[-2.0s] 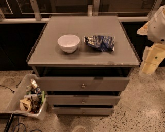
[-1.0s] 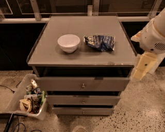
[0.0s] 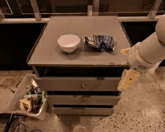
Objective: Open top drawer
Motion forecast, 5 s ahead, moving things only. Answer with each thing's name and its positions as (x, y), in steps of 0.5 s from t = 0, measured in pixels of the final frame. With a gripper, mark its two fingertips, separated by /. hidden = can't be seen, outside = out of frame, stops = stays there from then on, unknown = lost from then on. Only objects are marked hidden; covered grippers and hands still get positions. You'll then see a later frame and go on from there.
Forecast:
robot gripper with yellow fingers: (120, 51)/(120, 90) (118, 59)/(118, 97) (115, 70)/(115, 106) (113, 75)/(112, 108) (111, 75)/(110, 108) (108, 71)/(107, 103) (105, 69)/(103, 99) (105, 70)/(103, 99) (104, 71)/(102, 99) (103, 73)/(100, 93) (102, 76)/(100, 89)

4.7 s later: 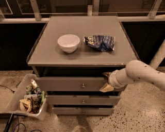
gray top drawer: (83, 75) (83, 76) (83, 77) (83, 78) (83, 78) (83, 78) (83, 79) (83, 79) (83, 81) (82, 82) (82, 82)
robot gripper with yellow fingers: (102, 74)/(100, 90) (102, 77)/(101, 88) (102, 78)/(101, 87) (102, 79)/(101, 88) (102, 80)/(102, 89) (103, 80)/(102, 89) (103, 80)/(102, 92) (103, 81)/(102, 94) (104, 83)/(103, 95) (104, 85)/(103, 95) (104, 85)/(103, 95)

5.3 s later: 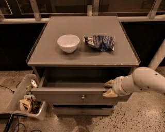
gray top drawer: (82, 82) (83, 82) (83, 82) (83, 84) (83, 85) (83, 86) (83, 86) (83, 87) (83, 89) stops
robot gripper with yellow fingers: (104, 85)/(103, 95) (104, 85)/(102, 95) (104, 85)/(102, 95) (104, 87)/(103, 97) (104, 89)/(104, 99) (104, 91)/(104, 100) (105, 91)/(104, 100) (105, 92)/(104, 103) (105, 94)/(105, 112) (107, 89)/(105, 114) (107, 92)/(105, 111)

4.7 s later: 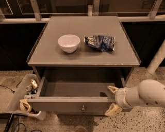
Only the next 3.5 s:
gray top drawer: (83, 89) (83, 90) (83, 92) (83, 94) (82, 97) stops
robot gripper with yellow fingers: (108, 87)/(105, 114) (107, 94)/(106, 110) (108, 99)/(106, 111) (109, 102)/(107, 115) (110, 106)/(108, 119) (110, 103)/(108, 120) (110, 101)/(108, 121) (110, 99)/(109, 122)

